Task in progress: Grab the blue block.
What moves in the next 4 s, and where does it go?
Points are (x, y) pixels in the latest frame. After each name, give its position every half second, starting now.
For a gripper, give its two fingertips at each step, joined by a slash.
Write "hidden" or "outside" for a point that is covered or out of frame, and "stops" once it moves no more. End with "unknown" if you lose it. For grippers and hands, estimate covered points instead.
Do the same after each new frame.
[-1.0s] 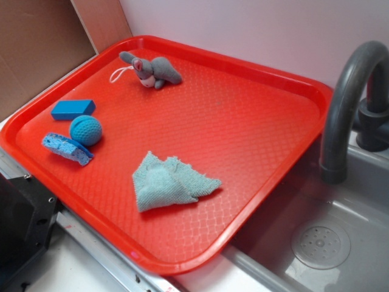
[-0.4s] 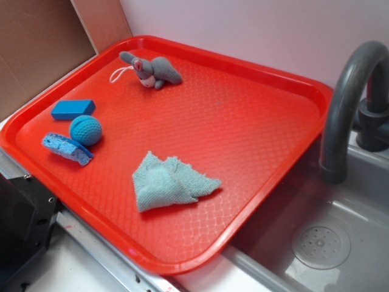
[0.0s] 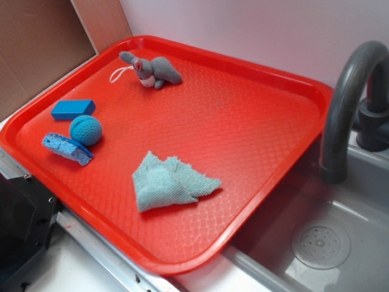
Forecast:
blue rectangular block: (73, 109) (73, 109) (73, 109) (73, 109) (73, 109) (73, 111) (76, 113) (36, 34) (6, 6)
blue dimpled ball: (86, 131) (86, 131) (86, 131) (86, 131) (86, 131) (87, 131) (91, 131) (79, 127) (77, 127)
robot's right gripper: outside (37, 37)/(19, 60) (61, 62)/(42, 88) (68, 80)/(51, 108) (73, 94)/(56, 121) (79, 107)/(64, 128) (73, 104)/(63, 124) (26, 39)/(32, 54) (18, 2)/(39, 1)

